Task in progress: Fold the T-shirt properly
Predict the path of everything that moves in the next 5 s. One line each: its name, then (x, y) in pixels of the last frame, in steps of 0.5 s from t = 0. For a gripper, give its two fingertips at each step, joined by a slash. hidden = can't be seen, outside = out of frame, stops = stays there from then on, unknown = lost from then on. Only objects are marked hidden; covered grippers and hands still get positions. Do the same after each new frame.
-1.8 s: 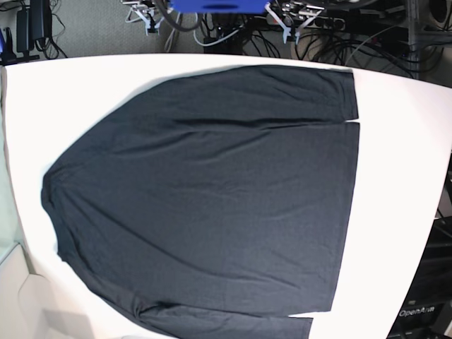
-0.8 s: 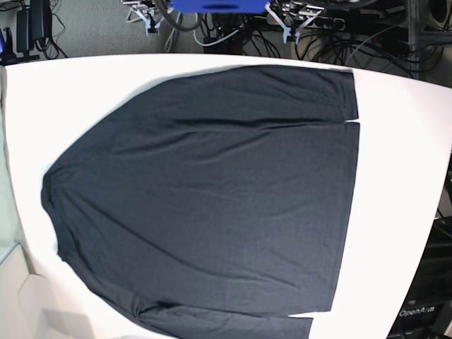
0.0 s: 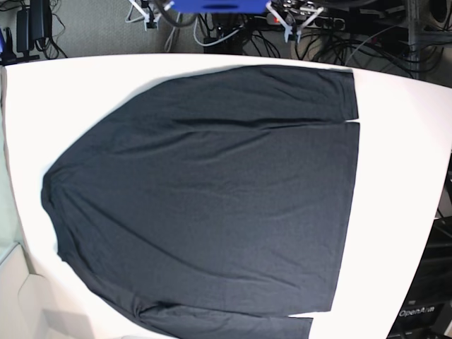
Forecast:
robot's left gripper: (286, 13)/(285, 13) (295, 15)/(295, 15) (308, 28)/(308, 28) (322, 13)/(322, 13) (342, 1)/(342, 1) (336, 35)/(335, 35) (353, 94)/(353, 94) (352, 111)/(352, 111) (353, 130)/(353, 130) (353, 99)/(353, 99) (368, 93)/(351, 92)
robot's right gripper: (164, 4)/(163, 4) (163, 1)/(162, 1) (154, 0)/(153, 0) outside outside (112, 35)/(111, 36) (109, 76)/(107, 76) (114, 116)/(112, 116) (134, 150)/(132, 150) (143, 151)/(141, 151) (143, 150)/(141, 151)

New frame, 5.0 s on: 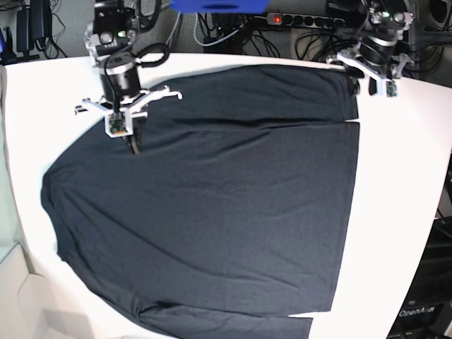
dark long-sleeved T-shirt: (215, 201) (215, 200) (215, 200) (215, 200) (215, 200) (215, 200) (215, 201) (213, 208) (213, 220) (214, 226) (214, 227)
robot's left gripper: (368, 93)/(351, 92) (360, 82)/(344, 83) (349, 85)/(333, 85) (344, 86)/(343, 86) (344, 87)/(343, 87) (345, 87)/(344, 87) (345, 87)/(344, 87) (355, 106)/(354, 106) (358, 138)/(356, 138) (362, 155)/(361, 155) (362, 172)/(361, 172)
robot's right gripper: (143, 150)/(141, 151) (143, 148)/(142, 148) (144, 147)/(142, 147) (146, 147)/(144, 147) (137, 131)/(130, 131) (135, 116)/(119, 112) (133, 122)/(130, 122) (125, 136)/(123, 136) (118, 168)/(116, 167) (128, 191)/(126, 191) (132, 201)/(130, 201)

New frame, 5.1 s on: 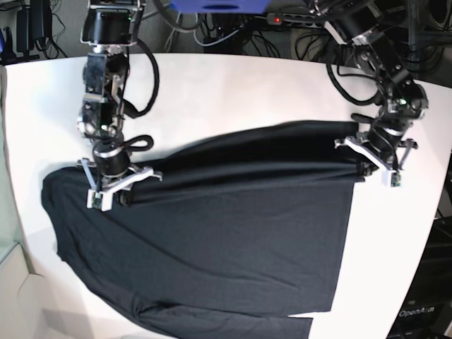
robot's left gripper: (362, 173)/(361, 173) (359, 166)/(357, 166) (367, 154)/(345, 154) (370, 139)/(348, 140) (365, 124)/(349, 130) (352, 129)/(336, 135) (347, 137)/(332, 143) (347, 138)/(332, 145) (348, 136)/(339, 141) (343, 140)/(343, 140) (357, 138)/(356, 138)
robot's right gripper: (132, 204)/(130, 203) (135, 193)/(126, 192) (136, 187)/(119, 186) (129, 171)/(112, 170) (129, 169)/(112, 168) (127, 165)/(110, 165) (127, 161)/(110, 160) (127, 160)/(110, 160) (127, 156)/(110, 156) (125, 149)/(108, 148) (121, 155)/(103, 156)

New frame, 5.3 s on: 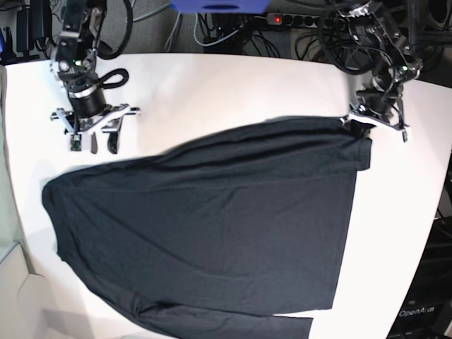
dark long-sleeved T-shirt: (216, 225) (216, 224) (217, 224) (218, 224) (219, 224) (220, 224) (220, 224) (220, 224) (219, 223) (219, 232) (220, 246)
robot's left gripper: (356, 135)/(355, 135) (356, 135)/(355, 136) (360, 136)/(359, 136) (360, 136)/(359, 136) (368, 136)/(367, 136) (376, 141)/(375, 142) (373, 140)/(372, 140) (371, 139)/(370, 139) (373, 143)/(372, 143) (376, 169)/(375, 169) (382, 192)/(381, 193)
robot's right gripper: (120, 152)/(102, 153) (115, 146)/(89, 146) (94, 181)/(70, 173) (97, 181)/(77, 171) (97, 185)/(83, 177) (97, 177)/(88, 172) (106, 174)/(97, 168) (107, 185)/(102, 182) (100, 175)/(99, 175) (97, 186)/(95, 185) (85, 207)/(84, 207)

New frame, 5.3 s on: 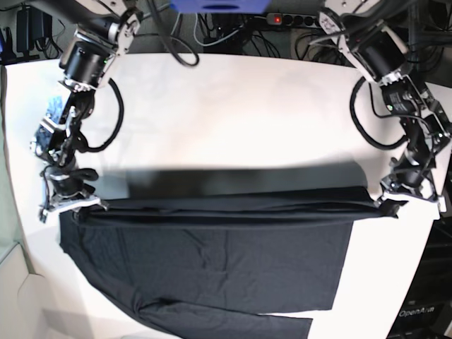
robot's left gripper: (384, 212)/(383, 212) (374, 224)/(373, 224) (376, 235)/(375, 236) (367, 248)/(366, 248) (356, 251)/(355, 251) (350, 248)/(348, 249) (352, 238)/(339, 247) (351, 224)/(338, 232) (356, 224)/(343, 233) (358, 225)/(344, 233) (363, 226)/(349, 234)
robot's right gripper: (86, 221)/(84, 220) (95, 229)/(93, 228) (88, 234)/(86, 233) (102, 245)/(100, 244) (90, 242)/(88, 241) (91, 243)/(89, 242) (88, 244)/(87, 244) (105, 255)/(103, 255) (106, 246)/(91, 243) (98, 218)/(82, 217) (99, 209)/(84, 207)

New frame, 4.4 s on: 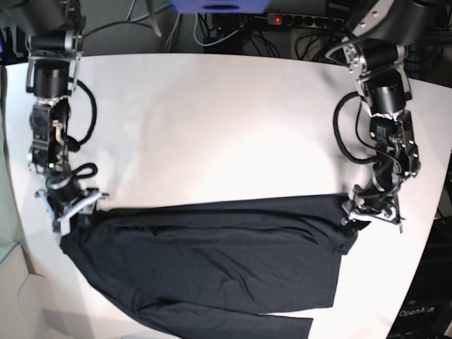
robot's left gripper: (358, 225)/(344, 234) (364, 225)/(350, 234) (363, 225)/(349, 233) (363, 225)/(349, 233) (363, 225)/(350, 233) (370, 226)/(356, 234) (376, 225)/(363, 233) (378, 221)/(364, 229) (377, 216)/(363, 224) stops
robot's right gripper: (96, 228)/(80, 227) (99, 209)/(84, 207) (97, 212)/(83, 210) (87, 213)/(85, 212) (75, 230)/(74, 229) (76, 248)/(75, 248) (73, 251)/(72, 251) (79, 257)/(63, 254) (97, 220)/(79, 222) (113, 209)/(95, 213) (107, 212)/(103, 213)

